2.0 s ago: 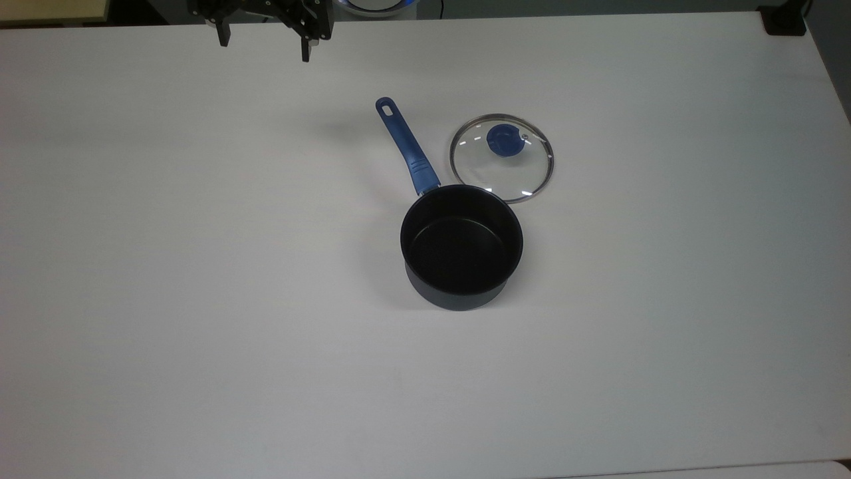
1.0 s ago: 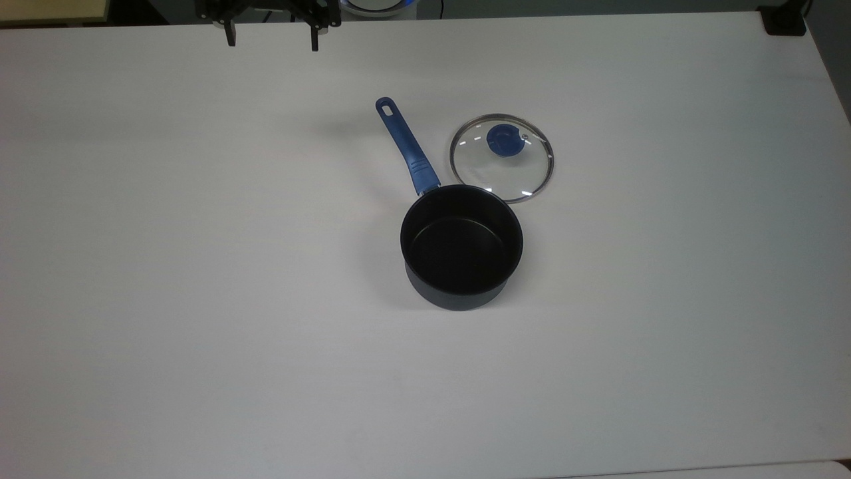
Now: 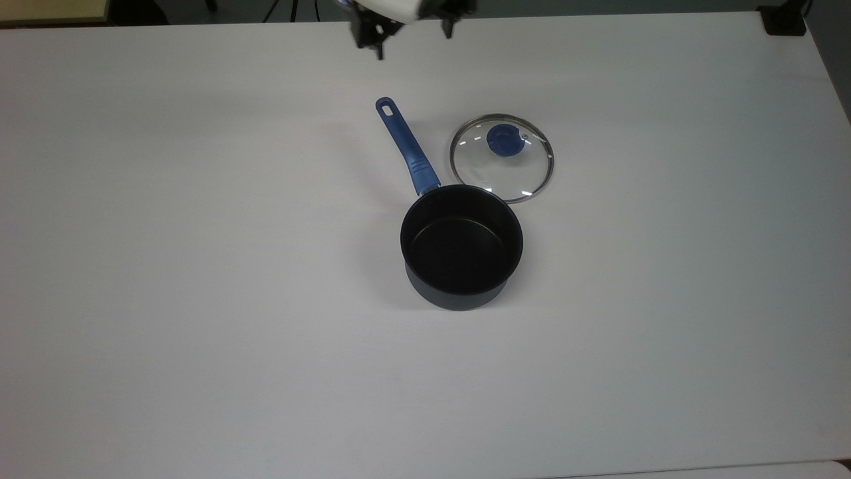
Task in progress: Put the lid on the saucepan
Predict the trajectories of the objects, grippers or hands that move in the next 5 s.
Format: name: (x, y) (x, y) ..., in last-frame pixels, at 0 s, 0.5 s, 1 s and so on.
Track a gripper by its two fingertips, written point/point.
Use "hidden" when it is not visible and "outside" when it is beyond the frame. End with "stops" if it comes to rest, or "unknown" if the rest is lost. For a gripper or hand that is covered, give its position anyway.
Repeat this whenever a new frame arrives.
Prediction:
gripper: (380, 52)/(442, 33) (442, 80)/(498, 61) (461, 123)/(514, 107) (475, 132)/(527, 117) (480, 145)/(530, 131) (480, 144)/(530, 130) (481, 138)/(529, 123) (480, 144)/(527, 130) stops

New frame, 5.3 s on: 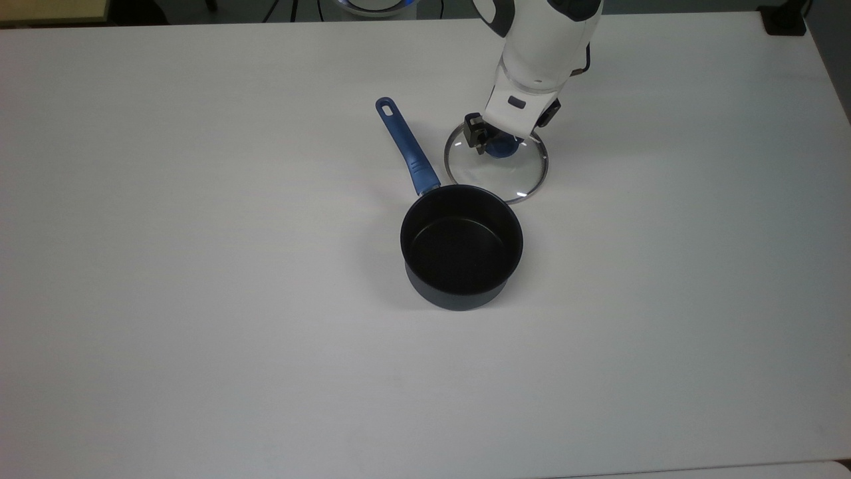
glass lid with blue knob: (496, 158) (496, 158) (496, 158) (496, 158) (496, 158) (495, 159) (495, 157) (495, 148) (492, 137) (486, 137) (473, 159)
gripper: (484, 144)/(520, 133) (485, 140)/(520, 130) (482, 131)/(518, 121) (475, 131)/(520, 118) (475, 139)/(518, 127) (483, 146)/(515, 136) (484, 146)/(515, 137) (483, 131)/(515, 122) (479, 119)/(513, 110) (470, 119)/(507, 111) (454, 138)/(494, 132)

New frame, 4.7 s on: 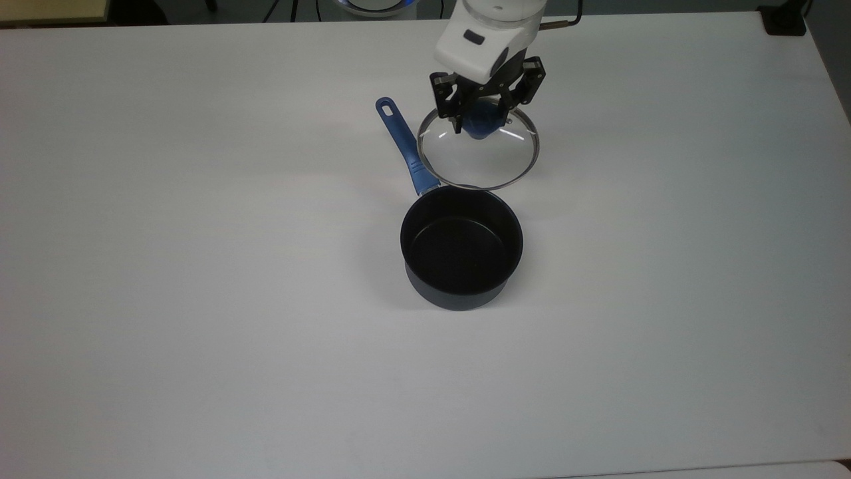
glass lid with blue knob: (479, 142) (470, 170) (467, 204) (466, 223) (467, 235) (470, 239) (470, 239) (469, 239) (469, 239) (470, 235) (470, 226)
gripper: (461, 124)/(500, 118) (450, 148)/(491, 143) (449, 183)/(490, 184) (444, 199)/(486, 204) (449, 217)/(489, 224) (452, 218)/(492, 224) (451, 219)/(491, 225) (450, 220)/(490, 226) (451, 220)/(491, 226) (453, 218)/(493, 224) (454, 206)/(493, 211)

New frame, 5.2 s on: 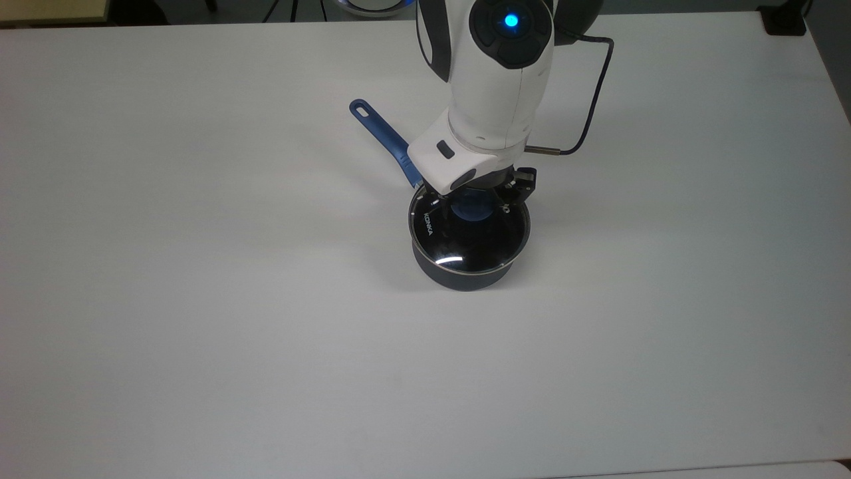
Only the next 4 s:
glass lid with blue knob: (469, 221) (468, 216) (468, 210) (468, 205) (468, 195) (468, 187) stops
black saucepan with blue handle: (456, 217) (456, 213) (456, 208) (456, 203) (456, 195) (456, 187) stops
gripper: (453, 201)/(492, 207) (452, 196)/(491, 202) (452, 189)/(491, 195) (452, 187)/(491, 192) (452, 172)/(490, 178) (452, 162)/(491, 168) (440, 158)/(498, 170) (432, 144)/(495, 153) (396, 73)/(466, 68)

